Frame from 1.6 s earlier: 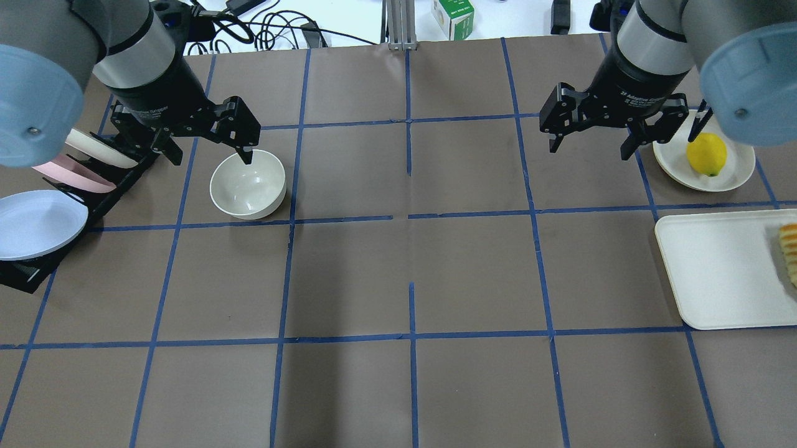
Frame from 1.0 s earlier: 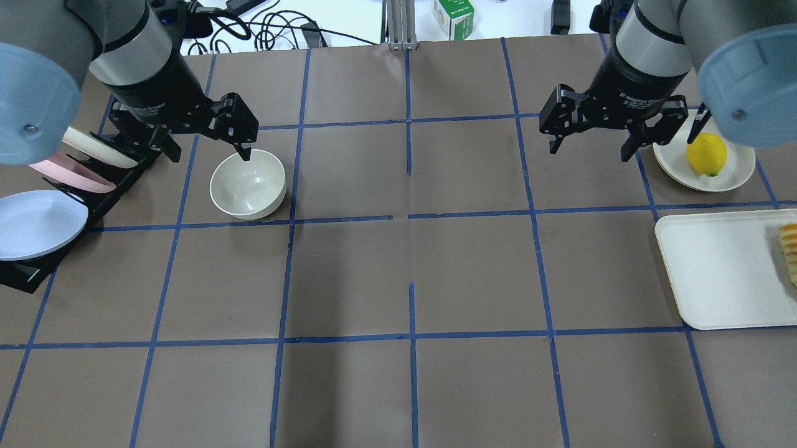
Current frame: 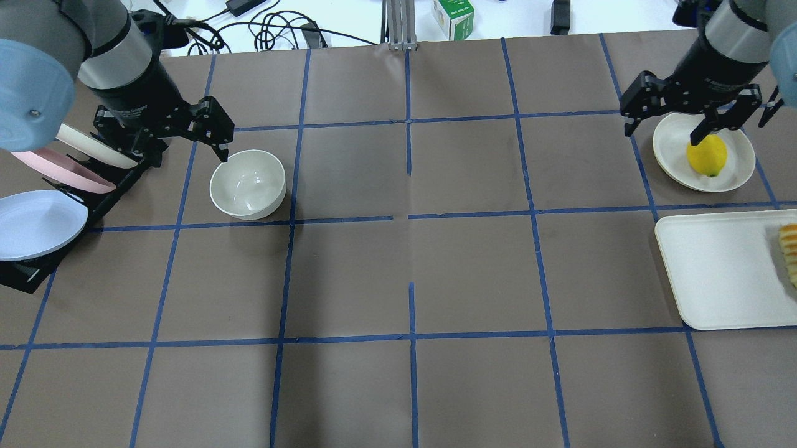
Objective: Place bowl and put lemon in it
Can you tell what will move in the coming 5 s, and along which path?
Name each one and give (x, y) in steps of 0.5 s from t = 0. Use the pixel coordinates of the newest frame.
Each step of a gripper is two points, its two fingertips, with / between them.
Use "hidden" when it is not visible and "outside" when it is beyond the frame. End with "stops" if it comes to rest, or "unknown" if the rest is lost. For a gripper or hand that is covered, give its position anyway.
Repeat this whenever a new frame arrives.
white bowl: (248, 184) (248, 184) (248, 184) (248, 184) (248, 184) (247, 185) (248, 180) (261, 172) (343, 162) (367, 174) (391, 186)
yellow lemon: (706, 154) (706, 154) (706, 154) (706, 154) (706, 154) (709, 155) (716, 152) (717, 133) (682, 88) (625, 95) (567, 102)
robot's left gripper: (159, 166)/(217, 160) (151, 175)/(198, 172) (174, 186)/(216, 183) (199, 191)/(236, 188) (217, 193)/(227, 192) (221, 193)/(221, 193) (218, 184)/(218, 184) (222, 175)/(222, 175) (315, 176)/(315, 176) (366, 195)/(366, 195) (372, 206)/(372, 206)
robot's right gripper: (645, 128)/(704, 135) (696, 127)/(750, 132) (701, 128)/(751, 132) (691, 138)/(738, 142) (691, 150)/(737, 154) (692, 154)/(729, 158) (701, 146)/(734, 149) (710, 118)/(746, 120) (657, 88)/(695, 88) (590, 92)/(628, 93) (541, 103)/(578, 104)

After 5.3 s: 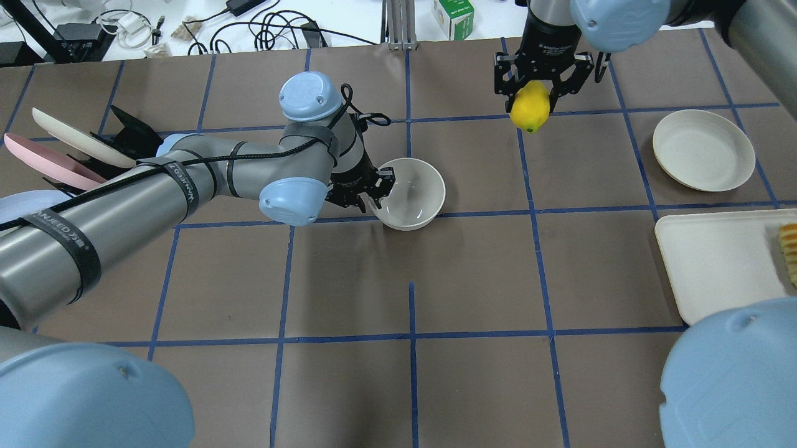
yellow lemon: (530, 107) (503, 118) (464, 132) (436, 148) (412, 163) (404, 179) (403, 188) (405, 196) stops
robot's left gripper: (369, 207)/(376, 205) (334, 185)/(378, 174) (298, 163)/(356, 151) (250, 147)/(310, 140) (186, 161)/(244, 157) (181, 144)/(240, 139) stops
robot's right gripper: (510, 110)/(547, 111) (484, 122)/(520, 122) (447, 135)/(482, 134) (419, 149)/(453, 147) (395, 166)/(427, 165) (387, 181)/(418, 180) (389, 190)/(420, 188) (391, 198)/(422, 196) (393, 204)/(423, 202) (390, 198)/(430, 196) (414, 165)/(462, 165)

